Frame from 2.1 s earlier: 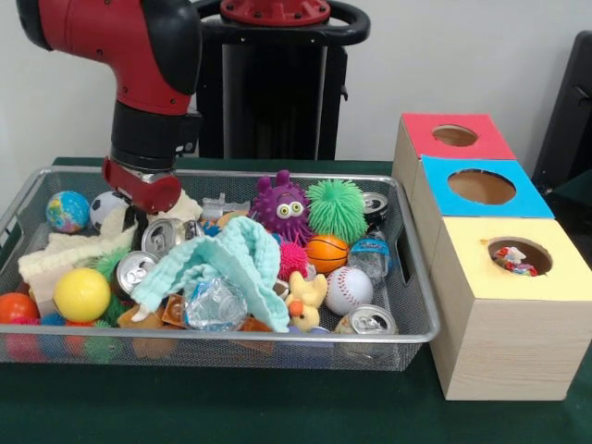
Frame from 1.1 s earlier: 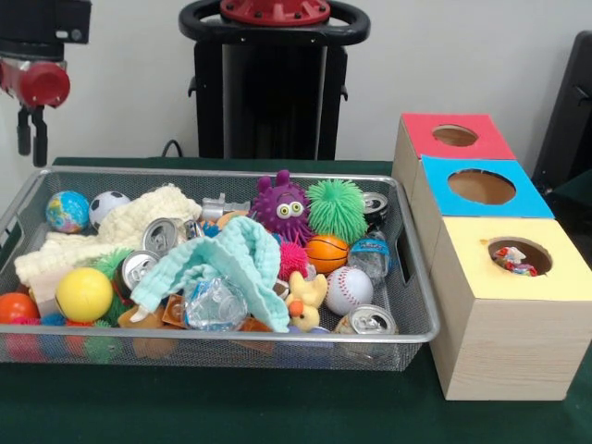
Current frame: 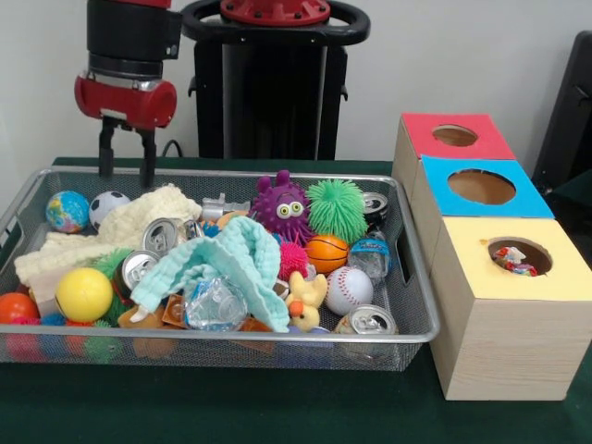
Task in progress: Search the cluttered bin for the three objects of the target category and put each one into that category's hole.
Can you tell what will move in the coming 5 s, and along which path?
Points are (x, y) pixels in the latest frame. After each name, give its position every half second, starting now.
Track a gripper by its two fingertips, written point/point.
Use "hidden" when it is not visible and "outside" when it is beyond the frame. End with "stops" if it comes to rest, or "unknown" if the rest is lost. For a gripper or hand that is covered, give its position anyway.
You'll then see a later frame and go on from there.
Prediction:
cream cloth: (108, 237) (108, 237) (108, 241) (95, 247) (85, 249) (81, 247) (83, 242) (89, 227) (87, 217) (87, 207) (89, 188)
green spiky ball with eyes: (115, 279) (115, 279) (113, 281) (104, 290) (93, 291) (89, 291) (85, 280) (80, 251) (70, 220) (74, 203) (79, 175)
crushed silver can: (170, 238) (170, 238) (173, 244) (166, 248) (162, 249) (158, 249) stops
yellow smiley ball: (84, 294) (84, 294) (88, 294) (79, 298) (89, 308) stops
gripper: (139, 193)/(108, 186) (140, 230)/(110, 225) (136, 274)/(107, 267) (111, 298)/(81, 291) (82, 304)/(78, 303) (79, 304)/(76, 303) (85, 287)/(82, 286) (85, 229)/(82, 228) (81, 198)/(78, 197) (85, 184)/(82, 183) (92, 148)/(89, 147)

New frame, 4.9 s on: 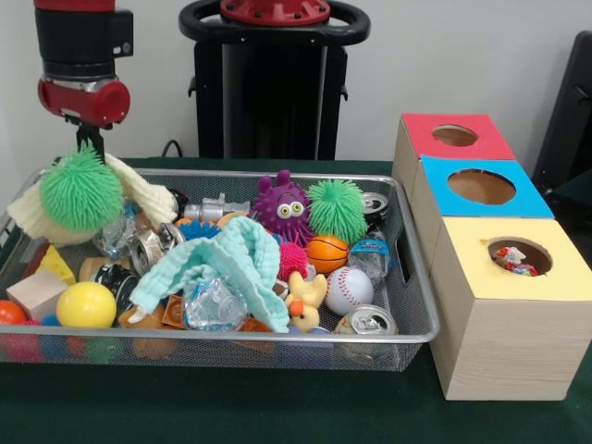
cream cloth: (90, 198) (85, 146) (82, 89) (110, 88) (122, 90) (120, 92) (115, 98) (121, 111) (130, 131) (136, 164) (134, 183)
green spiky ball with eyes: (81, 191) (70, 115) (64, 57) (99, 54) (112, 56) (111, 58) (109, 64) (116, 79) (129, 104) (139, 143) (140, 165)
gripper: (92, 167)/(89, 166) (73, 70)/(70, 70) (82, 33)/(79, 33) (114, 38)/(111, 37) (121, 39)/(118, 38) (117, 42)/(114, 42) (114, 46)/(110, 46) (125, 68)/(122, 68) (141, 109)/(137, 109) (147, 139)/(144, 139) (140, 148)/(137, 148)

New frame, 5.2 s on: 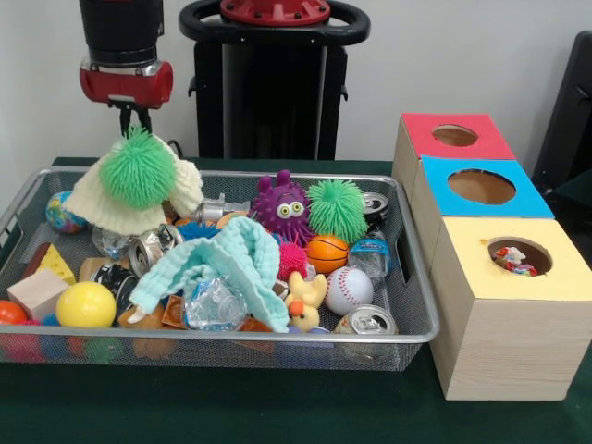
cream cloth: (132, 187) (139, 227) (135, 244) (131, 252) (134, 251) (127, 247) (125, 241) stops
green spiky ball with eyes: (138, 170) (131, 236) (113, 262) (103, 269) (106, 268) (97, 261) (72, 264) (46, 278) (48, 284) (51, 288) (52, 288)
mint cloth: (218, 270) (219, 270) (227, 270) (228, 270) (228, 270) (228, 270) (228, 270) (228, 270) (233, 270) (240, 271) (245, 271)
crushed silver can: (155, 250) (157, 259) (157, 270) (156, 275) (158, 277) (154, 274) (148, 273) (148, 276) (157, 277) (162, 278) (169, 278)
crushed clear plastic bottle: (215, 304) (216, 304) (228, 307) (228, 307) (228, 307) (228, 307) (228, 307) (228, 307) (232, 309) (240, 311) (247, 311)
yellow smiley ball: (86, 308) (86, 308) (98, 310) (116, 311) (117, 312) (116, 311) (117, 310) (119, 308) (120, 306) stops
gripper: (138, 161)/(134, 160) (144, 253)/(140, 253) (135, 308)/(118, 307) (142, 312)/(111, 310) (143, 311)/(112, 305) (121, 284)/(93, 275) (88, 255)/(59, 245) (99, 256)/(70, 244) (151, 304)/(126, 290) (151, 317)/(131, 301) (157, 314)/(139, 297)

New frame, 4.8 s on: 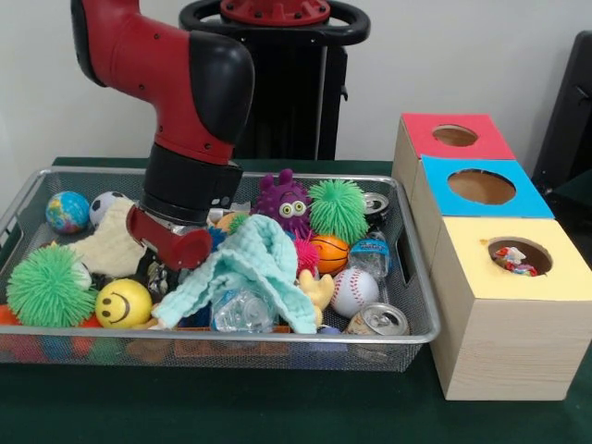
mint cloth: (241, 271) (252, 271) (267, 273) (282, 275) (286, 276) (290, 276) (290, 275) (290, 276) (285, 273) stops
crushed silver can: (164, 278) (176, 278) (215, 278) (235, 290) (239, 292) (248, 292) (250, 297) (265, 298) (202, 306) stops
crushed clear plastic bottle: (243, 311) (252, 311) (274, 312) (298, 313) (305, 314) (319, 314) (322, 314) (332, 315) (379, 305) (387, 307) (387, 307)
purple spiky monster toy: (283, 207) (283, 207) (283, 207) (283, 207) (283, 207) (283, 207) (283, 207) (283, 207) (282, 207) (271, 203) (264, 201)
gripper: (153, 316)/(134, 300) (163, 310)/(146, 293) (201, 289)/(187, 273) (225, 305)/(216, 289) (228, 309)/(219, 293) (248, 319)/(238, 304) (243, 337)/(238, 322) (286, 336)/(278, 321) (353, 294)/(334, 283) (316, 202)/(296, 198) (292, 202)/(269, 200)

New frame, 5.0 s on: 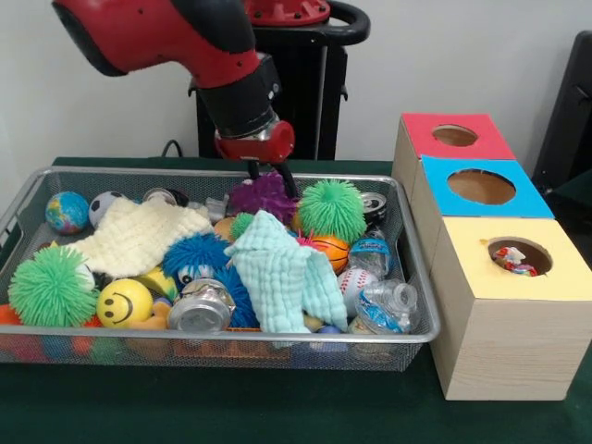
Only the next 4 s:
cream cloth: (137, 237) (137, 237) (137, 237) (133, 238) (113, 244) (78, 253) (64, 254) stops
green spiky ball with eyes: (53, 289) (53, 289) (53, 289) (53, 289) (54, 291) (34, 310) (22, 314) stops
purple spiky monster toy: (264, 201) (274, 211) (269, 209) (243, 208) (198, 227) (152, 235) (134, 240) stops
gripper: (288, 197)/(266, 195) (324, 216)/(298, 216) (302, 209)/(276, 207) (263, 211)/(237, 207) (184, 239)/(153, 236) (72, 280)/(37, 275) (10, 307)/outside (9, 304)/outside (8, 300)/outside

